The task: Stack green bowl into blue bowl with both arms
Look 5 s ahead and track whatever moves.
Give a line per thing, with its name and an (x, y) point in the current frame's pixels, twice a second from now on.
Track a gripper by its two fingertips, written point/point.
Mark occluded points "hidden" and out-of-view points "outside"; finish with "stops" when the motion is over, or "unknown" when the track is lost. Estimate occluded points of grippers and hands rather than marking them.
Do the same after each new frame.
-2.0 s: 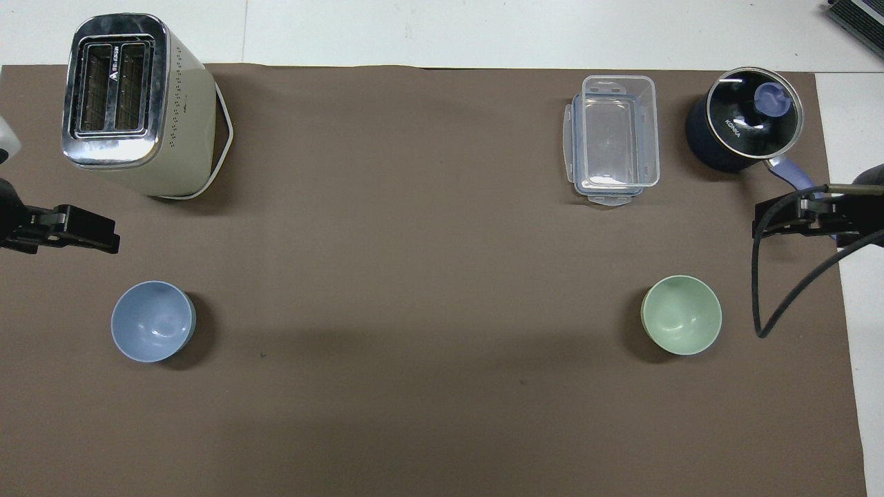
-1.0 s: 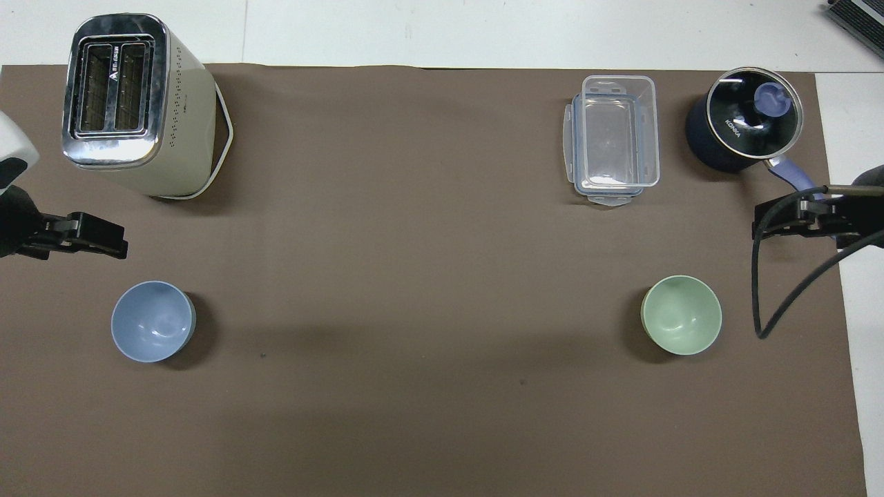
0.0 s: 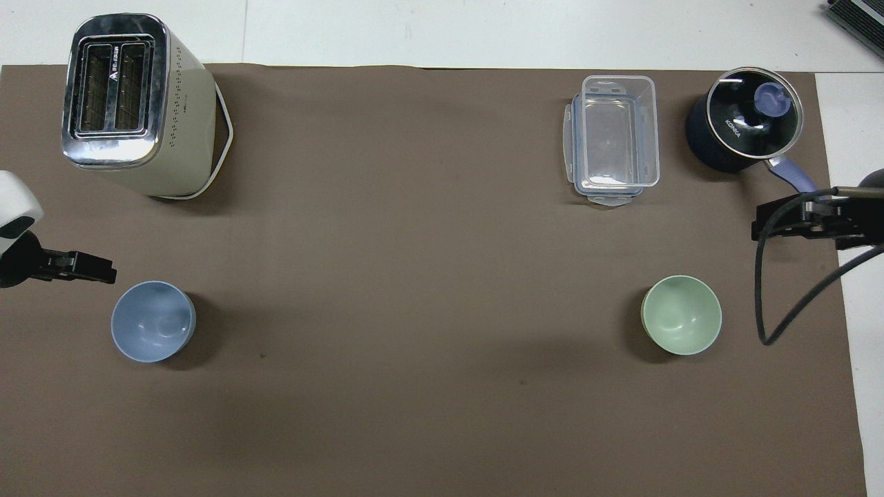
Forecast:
blue bowl: (152, 322) (152, 322) (154, 321) (163, 320) (165, 315) (163, 288) (207, 277) (294, 296) (376, 329) (399, 343) (401, 344)
robot's left gripper: (107, 274)/(48, 272) (122, 303)/(70, 301) (149, 323)/(101, 323) (145, 325)/(130, 326) (134, 317)/(131, 317) (130, 290)/(127, 290) (167, 271)/(163, 271) (257, 292)/(253, 292) (345, 326)/(342, 326) (378, 341)/(362, 342) (359, 301)/(309, 309)

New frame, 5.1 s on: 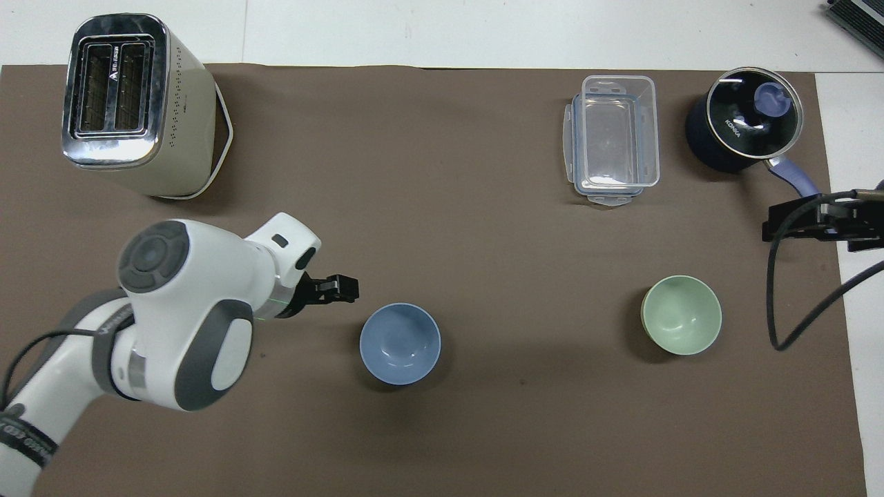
green bowl: (681, 315) (681, 315) (681, 315) (681, 315) (681, 315) (681, 315) (679, 308) (646, 296) (583, 293) (514, 300) (464, 304)
robot's left gripper: (344, 289)/(293, 298) (245, 240)/(187, 246) (151, 219)/(85, 225) (110, 237)/(36, 239) (110, 238)/(36, 239) (114, 239)/(40, 240) (108, 221)/(33, 222) stops
robot's right gripper: (849, 242)/(768, 232) (838, 253)/(761, 247) (794, 278)/(733, 277) (749, 307)/(698, 309) (747, 311)/(702, 313) (737, 311)/(700, 313) (713, 307)/(711, 307) (690, 294)/(688, 294) (608, 295)/(605, 295) (557, 305)/(554, 305) (507, 311)/(505, 311)

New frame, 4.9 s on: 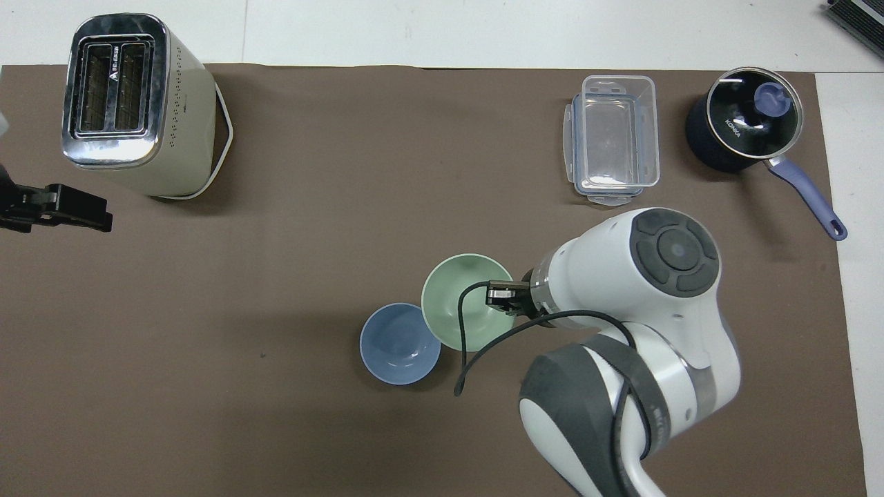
green bowl: (468, 302) (434, 316) (414, 331) (401, 342) stops
robot's right gripper: (513, 310)/(510, 309) (478, 323)/(475, 322) (455, 335)/(452, 335) (443, 344)/(440, 344) (445, 342)/(436, 342) (450, 335)/(423, 333) (516, 307)/(459, 300) (657, 265)/(597, 253) (773, 244)/(698, 230) (849, 228)/(762, 221) (822, 224)/(741, 219)

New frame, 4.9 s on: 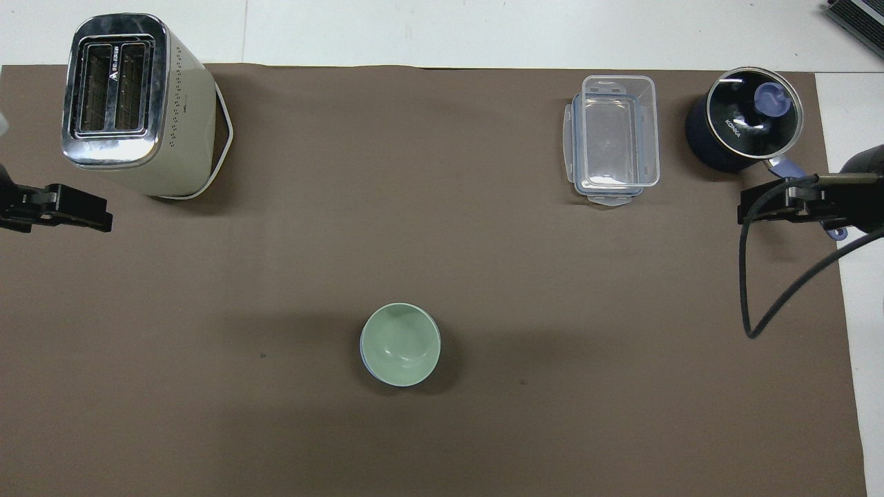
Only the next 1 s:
robot's right gripper: (824, 220)/(742, 215) (821, 237)/(740, 228) (821, 238)/(740, 229)

